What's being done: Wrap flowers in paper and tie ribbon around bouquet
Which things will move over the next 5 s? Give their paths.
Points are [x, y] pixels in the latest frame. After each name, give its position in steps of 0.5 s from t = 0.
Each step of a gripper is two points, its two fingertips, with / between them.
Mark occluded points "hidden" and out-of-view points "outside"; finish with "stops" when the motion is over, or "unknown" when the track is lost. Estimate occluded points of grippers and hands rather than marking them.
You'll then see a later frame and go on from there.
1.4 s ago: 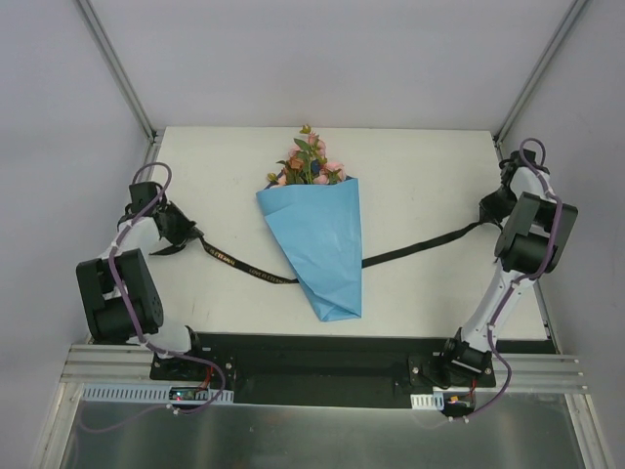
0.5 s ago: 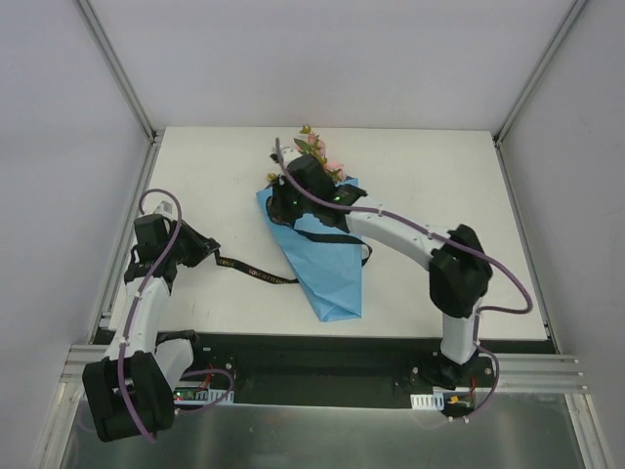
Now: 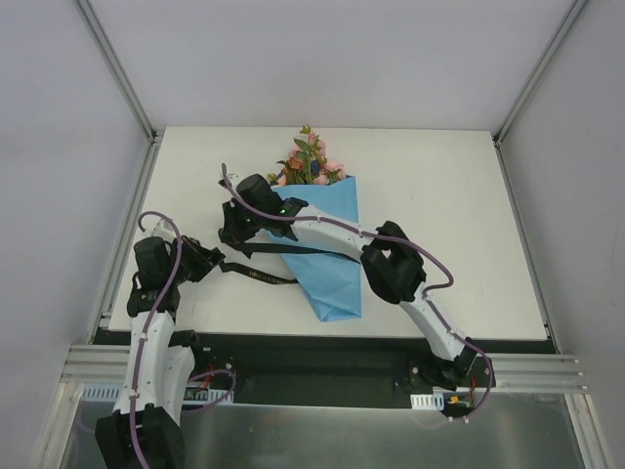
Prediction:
black ribbon with gold lettering: [271, 258] [275, 255] [278, 253] [282, 251] [287, 252] [290, 252] [291, 252] [291, 252] [295, 251] stops
robot's left gripper: [224, 254]/[224, 254] [226, 258]/[226, 258] [258, 220]/[258, 220] [317, 215]/[317, 215] [333, 219]/[333, 219] [345, 241]/[349, 241] [333, 229]/[342, 229] [328, 230]/[332, 231] [257, 234]/[272, 229] [230, 271]/[250, 252] [233, 268]/[245, 254]
robot's right gripper: [222, 239]/[222, 239] [218, 245]/[224, 243] [319, 215]/[336, 206] [334, 257]/[344, 246] [336, 249]/[336, 249] [342, 245]/[342, 245] [345, 247]/[345, 247] [348, 239]/[348, 239] [342, 220]/[346, 217] [343, 234]/[364, 229] [339, 245]/[351, 244]

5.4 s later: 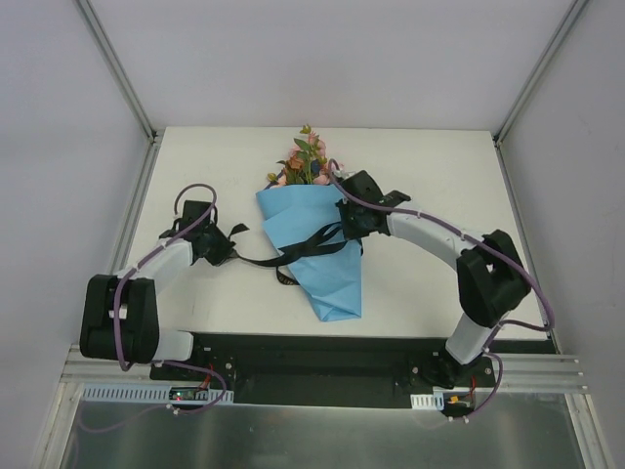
black ribbon with gold lettering: [298, 251] [310, 250] [314, 251] [314, 253] [315, 255] [316, 257] [316, 259] [316, 259] [315, 258] [312, 255] [310, 252]
robot's left gripper: [239, 254]/[239, 254] [241, 238]/[241, 238] [245, 236]/[245, 236] [227, 246]/[227, 246] [210, 263]/[210, 263] [202, 270]/[202, 270] [230, 276]/[241, 248] [262, 292]/[267, 262] [280, 282]/[282, 275] [268, 251]/[268, 251] [243, 247]/[243, 247]
robot's right gripper: [345, 236]/[345, 236] [382, 232]/[382, 232] [403, 224]/[403, 224] [410, 232]/[410, 232] [419, 239]/[419, 239] [422, 241]/[422, 241] [394, 235]/[423, 250] [373, 238]/[388, 259] [375, 249]/[384, 261] [379, 234]/[379, 234] [394, 226]/[394, 226]

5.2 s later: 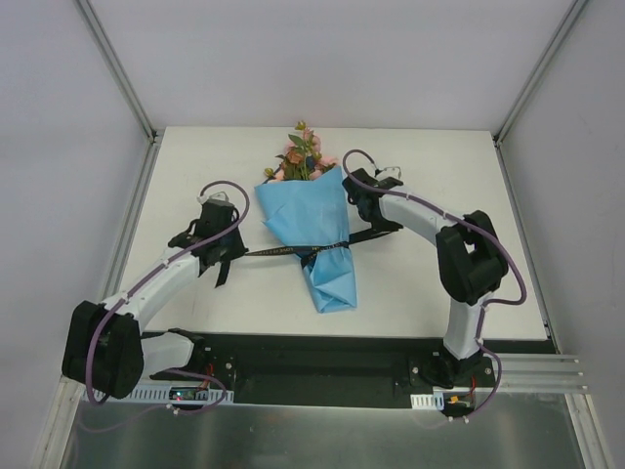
black ribbon with gold lettering: [309, 251] [318, 252] [320, 254] [318, 255] [318, 255] [318, 255] [318, 255] [309, 252] [301, 254] [299, 256] [298, 259]
robot's left gripper: [241, 249]/[241, 249] [202, 259]/[202, 259] [201, 263]/[201, 263] [201, 264]/[216, 240] [274, 269]/[286, 240] [302, 280]/[308, 262] [309, 280]/[314, 268] [294, 248]/[294, 248] [242, 259]/[242, 259] [240, 258]/[240, 258] [279, 273]/[279, 273]
robot's right gripper: [397, 228]/[397, 228] [424, 250]/[424, 250] [429, 250]/[429, 250] [424, 237]/[432, 242] [389, 233]/[410, 250] [376, 246]/[390, 259] [382, 257]/[384, 259] [377, 231]/[377, 231] [363, 251]/[363, 251] [363, 250]/[363, 250] [352, 244]/[352, 244]

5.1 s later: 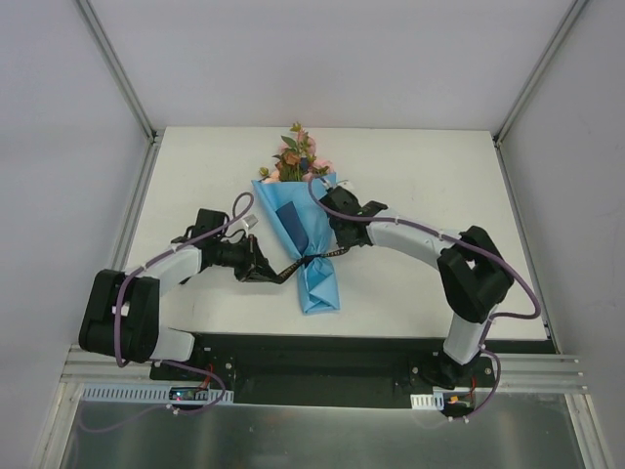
black ribbon with gold lettering: [298, 260] [297, 258] [295, 257] [293, 256] [293, 255] [293, 255] [293, 255] [297, 254] [300, 253] [303, 250] [306, 246]
robot's left gripper: [279, 276]/[279, 276] [253, 254]/[253, 254] [238, 263]/[238, 263] [232, 254]/[232, 254] [238, 255]/[239, 253] [254, 273]/[268, 244] [268, 278]/[277, 251] [267, 268]/[269, 262] [270, 253]/[270, 253] [286, 233]/[286, 233] [313, 236]/[313, 236]
robot's right gripper: [349, 240]/[349, 240] [365, 243]/[365, 243] [377, 255]/[377, 255] [369, 255]/[372, 255] [363, 251]/[373, 252] [344, 256]/[367, 264] [341, 253]/[362, 263] [379, 241]/[405, 247] [382, 239]/[406, 243] [387, 234]/[405, 239] [396, 232]/[401, 233]

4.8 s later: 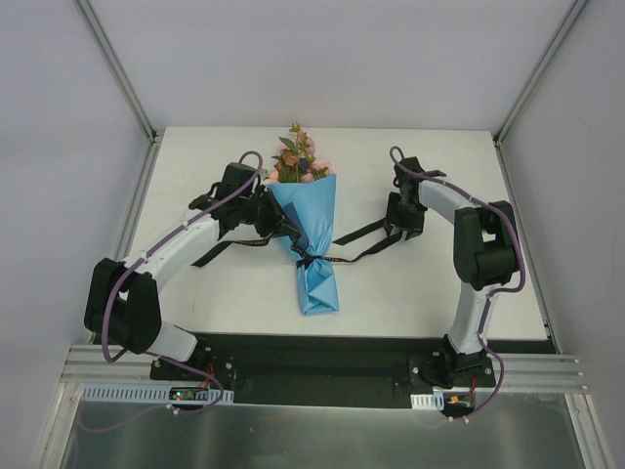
robot's left gripper: [301, 231]/[301, 231] [316, 239]/[316, 239] [315, 256]/[315, 256] [311, 266]/[311, 266] stops
robot's right gripper: [390, 234]/[405, 238] [398, 231]/[398, 231] [320, 208]/[320, 208] [275, 240]/[275, 240] [272, 251]/[273, 251] [292, 236]/[304, 234] [334, 234]/[346, 238] [331, 233]/[334, 234] [305, 229]/[305, 229] [307, 244]/[317, 245] [330, 238]/[339, 240]

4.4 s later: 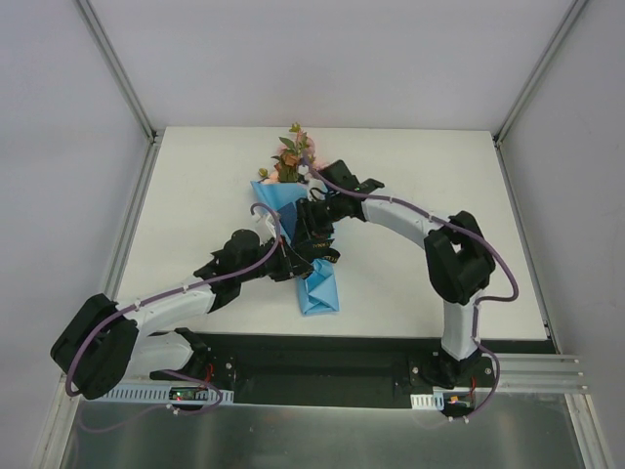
black ribbon with gold lettering: [296, 253] [296, 253] [296, 253] [296, 253] [295, 255] [295, 257] [291, 258] [284, 256] stops
robot's right gripper: [291, 245]/[298, 245] [332, 236]/[342, 238] [324, 248]/[326, 248] [312, 243]/[312, 243] [289, 259]/[290, 258] [323, 239]/[334, 236] [304, 310]/[308, 291] [268, 294]/[266, 275] [265, 283]/[261, 268] [269, 277]/[269, 277] [274, 285]/[274, 285]

